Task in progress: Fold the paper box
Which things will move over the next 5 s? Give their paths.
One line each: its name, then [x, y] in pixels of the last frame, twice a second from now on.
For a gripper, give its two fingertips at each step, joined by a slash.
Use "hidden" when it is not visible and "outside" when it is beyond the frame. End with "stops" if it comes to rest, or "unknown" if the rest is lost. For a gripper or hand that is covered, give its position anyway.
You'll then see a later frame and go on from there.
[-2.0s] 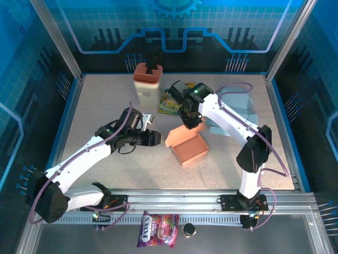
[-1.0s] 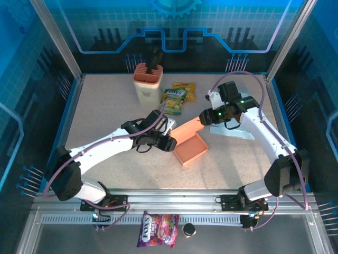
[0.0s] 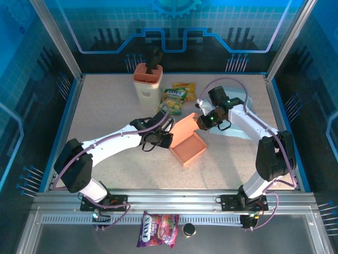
pink paper box: [186, 139] [184, 133] [176, 123] [171, 132] [171, 132] [170, 128] [170, 124] [170, 121] [172, 118] [173, 115] [172, 121]
robot's left gripper: [167, 142]/[169, 142] [166, 135]/[167, 135] [160, 129]/[160, 129] [154, 132]/[154, 132] [154, 132]/[154, 132] [153, 131]/[153, 131] [151, 125]/[151, 125] [154, 114]/[154, 114] [157, 112]/[157, 112] [158, 109]/[158, 109] [159, 117]/[160, 118]
robot's right gripper: [199, 126]/[201, 125] [194, 123]/[195, 123] [197, 113]/[204, 110] [186, 112]/[192, 104] [182, 114]/[186, 107] [181, 115]/[181, 114] [181, 113]/[182, 113] [182, 108]/[183, 108] [182, 108]/[183, 108] [183, 105]/[184, 105] [183, 116]/[186, 115]

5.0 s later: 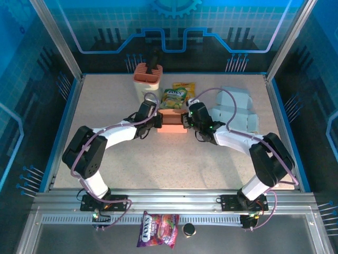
pink paper box: [172, 121] [176, 129] [178, 129] [179, 129] [179, 129] [179, 129] [177, 126] [177, 131] [179, 132] stops
robot's left gripper: [159, 118]/[160, 118] [165, 121]/[165, 121] [166, 122]/[166, 122] [165, 123]/[166, 123] [165, 123]/[165, 123] [159, 125]/[166, 126] [150, 129]/[160, 129] [154, 132]/[162, 130] [157, 138]/[166, 136] [160, 138]/[166, 136] [161, 137]/[166, 135]
robot's right gripper: [183, 116]/[186, 115] [180, 126]/[193, 128] [183, 119]/[190, 130] [181, 114]/[183, 125] [182, 116]/[183, 121] [182, 121]/[182, 122] [182, 126]/[182, 127] [183, 137]/[183, 138] [186, 138]/[192, 149] [194, 119]/[202, 125] [191, 131]/[197, 133]

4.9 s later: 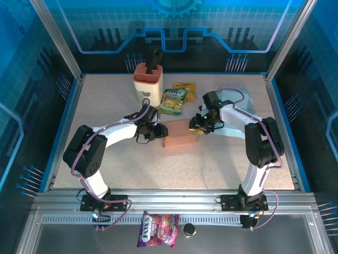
pink paper box: [180, 133] [179, 133] [177, 133] [177, 133] [176, 132] [174, 131] [173, 129] [174, 128] [176, 134] [177, 140] [177, 144]
robot's left gripper: [161, 136]/[166, 135] [162, 136]/[166, 135] [162, 135]/[165, 135] [162, 135]/[164, 134] [161, 135]/[162, 134] [160, 135]/[161, 134] [155, 129]/[161, 127] [166, 124]/[173, 130] [170, 128]/[173, 142] [170, 135]/[172, 149] [170, 142]/[171, 156]
robot's right gripper: [191, 129]/[197, 132] [192, 132]/[195, 133] [190, 132]/[198, 134] [185, 129]/[195, 132] [183, 128]/[192, 132] [180, 126]/[186, 131] [179, 123]/[183, 128] [182, 122]/[184, 128] [184, 127]/[187, 135] [185, 137]/[187, 145] [184, 140]/[186, 148]

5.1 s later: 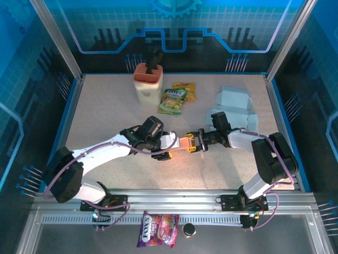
pink paper box: [177, 144] [179, 144] [179, 146] [172, 149] stops
robot's left gripper: [170, 142]/[171, 155] [172, 142]/[173, 151] [172, 144]/[172, 152] [165, 146]/[167, 154] [165, 145]/[167, 154] [165, 145]/[167, 154] [165, 145]/[167, 154] [165, 145]/[167, 153] [165, 145]/[168, 152] [166, 144]/[168, 152] [166, 138]/[171, 148]
robot's right gripper: [184, 140]/[186, 148] [188, 140]/[191, 152] [201, 131]/[205, 144] [199, 135]/[205, 139] [189, 141]/[196, 139] [188, 140]/[192, 139] [188, 140]/[190, 139] stops

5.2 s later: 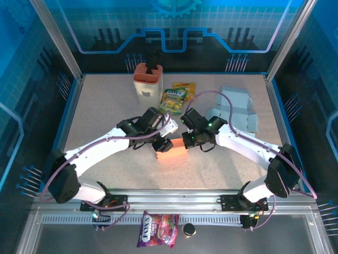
robot's left gripper: [164, 136]/[171, 145] [148, 143]/[154, 146] [150, 145]/[155, 146] [153, 145]/[155, 146] [155, 144]/[155, 144] [156, 144]/[156, 144] [156, 144]/[156, 144] [157, 147]/[157, 147] stops
robot's right gripper: [189, 141]/[189, 141] [189, 140]/[189, 140] [189, 141]/[189, 140] [189, 141]/[189, 140] [189, 141]/[189, 140] [189, 140]/[190, 140] [189, 140]/[190, 140] [189, 141]/[189, 141] [185, 145]/[193, 144] [190, 135]/[198, 144] [189, 141]/[194, 149]

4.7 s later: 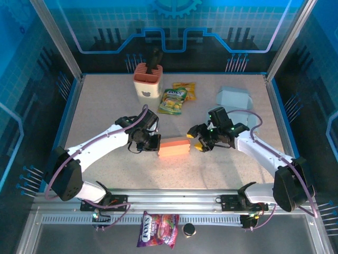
pink paper box: [174, 147] [174, 147] [174, 147] [174, 147] [176, 149] [178, 150] [176, 148] [173, 146] [172, 145] [160, 144] [134, 142]
robot's left gripper: [157, 149]/[158, 149] [155, 148]/[160, 147] [154, 145]/[159, 142] [156, 148]/[158, 147] [159, 150]/[161, 149] [161, 152]/[162, 152] [153, 146]/[158, 145] [154, 139]/[158, 137] [146, 140]/[150, 140] [144, 141]/[147, 141] [137, 144]/[140, 144]
robot's right gripper: [188, 136]/[195, 145] [189, 143]/[194, 150] [189, 143]/[194, 149] [189, 143]/[194, 149] [190, 138]/[197, 154] [187, 143]/[190, 154] [182, 136]/[184, 145] [188, 140]/[197, 151] [184, 140]/[194, 143] [173, 145]/[180, 147] [140, 143]/[146, 144]

